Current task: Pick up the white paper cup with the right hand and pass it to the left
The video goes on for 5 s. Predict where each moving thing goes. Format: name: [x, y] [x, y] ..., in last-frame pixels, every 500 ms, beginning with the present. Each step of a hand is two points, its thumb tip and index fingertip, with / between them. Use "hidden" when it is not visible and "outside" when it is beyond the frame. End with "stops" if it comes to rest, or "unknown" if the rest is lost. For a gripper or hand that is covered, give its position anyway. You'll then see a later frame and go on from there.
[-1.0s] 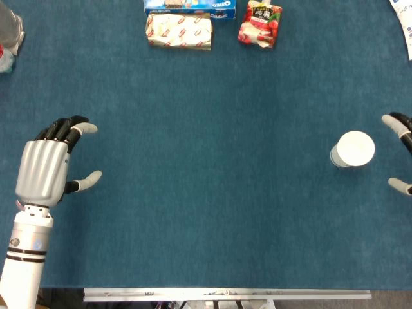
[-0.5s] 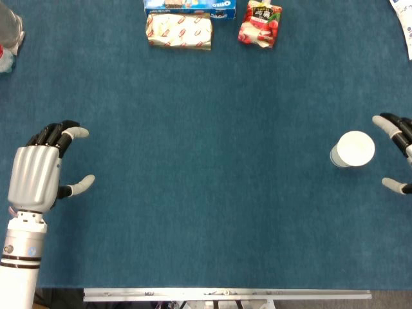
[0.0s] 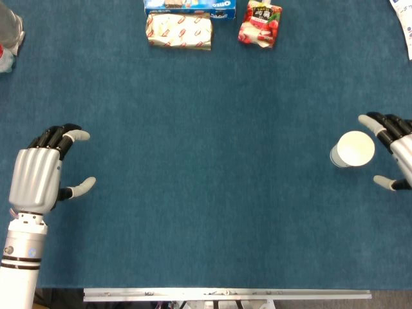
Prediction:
white paper cup: [352, 149] [352, 149] [352, 149] [352, 149] [352, 149] [352, 149] [352, 150] [349, 147] [328, 134] [298, 132] [278, 133]
left robot hand: [94, 179]/[89, 136] [95, 179]/[89, 136] [95, 180]/[90, 137] [96, 181]/[91, 140] [98, 183]/[94, 142] [99, 184]/[96, 143] [101, 185]/[97, 143] [105, 183]/[101, 141] [125, 179]/[124, 135] [159, 172]/[162, 126] [191, 168]/[193, 118]
right robot hand: [375, 178]/[359, 118] [363, 171]/[344, 112] [356, 174]/[334, 117] [357, 175]/[332, 122] [361, 174]/[331, 126] [358, 171]/[330, 132] [356, 166]/[338, 141] [354, 161]/[341, 140] [337, 150]/[324, 128] [309, 148]/[294, 126] [289, 149]/[273, 128]

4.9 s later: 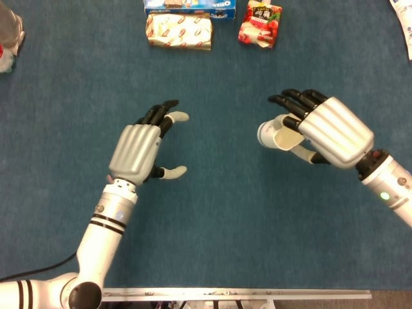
white paper cup: [281, 133] [265, 135] [257, 135] [248, 139] [242, 141] [240, 143] [241, 143] [240, 145] [241, 148] stops
left robot hand: [185, 168]/[188, 118] [212, 170]/[211, 117] [230, 166]/[228, 113] [240, 165]/[236, 111] [242, 166]/[237, 112] [242, 165]/[238, 120] [241, 165]/[236, 129] [241, 165]/[232, 134] [240, 167]/[232, 136] stops
right robot hand: [292, 149]/[276, 127] [277, 150]/[261, 129] [269, 151]/[252, 131] [261, 154]/[244, 134] [256, 158]/[238, 137] [253, 158]/[236, 138] [255, 159]/[237, 138] [255, 161]/[235, 136] [258, 165]/[223, 118] [260, 165]/[224, 113] [265, 166]/[231, 113]

